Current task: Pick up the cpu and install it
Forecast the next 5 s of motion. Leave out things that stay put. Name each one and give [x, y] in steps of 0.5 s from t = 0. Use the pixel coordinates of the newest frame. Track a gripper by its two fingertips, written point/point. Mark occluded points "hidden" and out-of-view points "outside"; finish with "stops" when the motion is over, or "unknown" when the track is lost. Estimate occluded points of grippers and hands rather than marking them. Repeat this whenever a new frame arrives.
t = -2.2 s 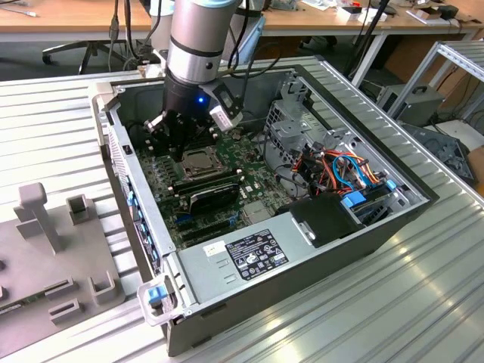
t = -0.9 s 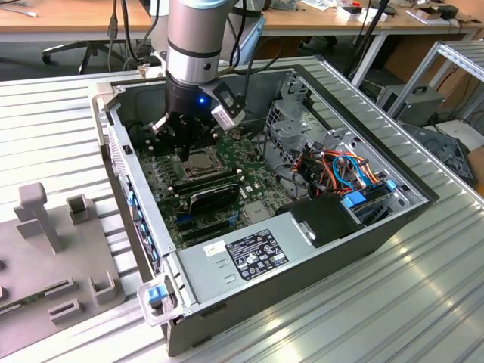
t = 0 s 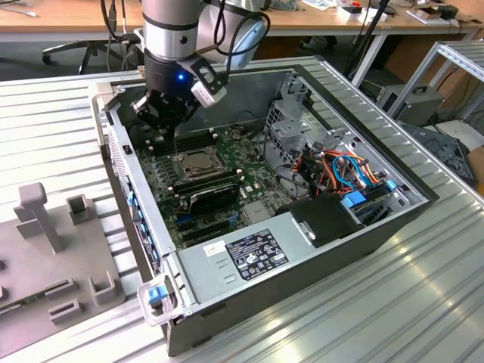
gripper: [170, 139]/[169, 139] [169, 139]/[169, 139] [169, 138]/[169, 138] [174, 137]/[174, 137] [176, 137]/[176, 137] [174, 138]/[174, 138] [172, 139]/[171, 139] [170, 136]/[170, 136] [173, 136]/[172, 136] [178, 135]/[178, 135] [182, 135]/[181, 135]

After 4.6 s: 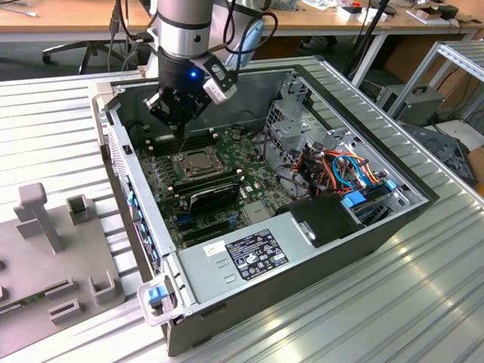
gripper: [179, 135]/[179, 135] [182, 135]/[182, 135] [187, 135]/[186, 135] [192, 133]/[192, 133] [193, 134]/[193, 134] [193, 136]/[193, 136] stops

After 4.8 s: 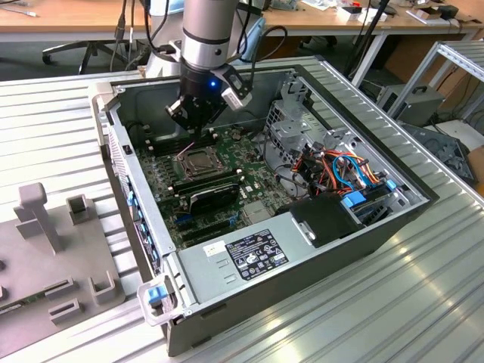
gripper: [196, 138]/[195, 138] [197, 139]/[196, 139] [198, 140]/[197, 140] [199, 141]/[198, 141] [199, 142]/[199, 142] [201, 143]/[201, 143] stops

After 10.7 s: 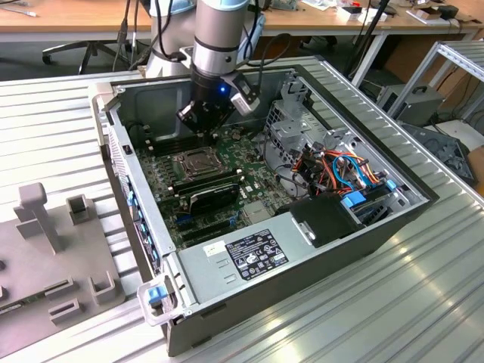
gripper: [204, 141]/[204, 141] [207, 142]/[206, 142] [210, 145]/[209, 145] [212, 148]/[211, 148] [212, 149]/[212, 149] [213, 150]/[213, 150] [215, 152]/[215, 152] [217, 151]/[217, 151] [219, 153]/[218, 153] [221, 158]/[221, 158] [223, 160]/[223, 160]

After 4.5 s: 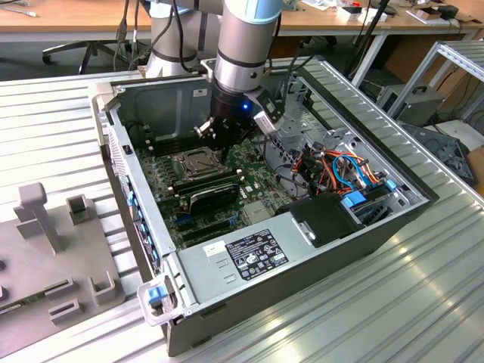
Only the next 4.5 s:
gripper: [221, 158]/[221, 158] [223, 160]/[223, 160] [223, 161]/[223, 161] [220, 163]/[220, 163] [216, 163]/[215, 164] [210, 165]/[209, 165] [208, 167]/[208, 167] [208, 170]/[208, 170] [206, 171]/[206, 172] [203, 172]/[203, 172]

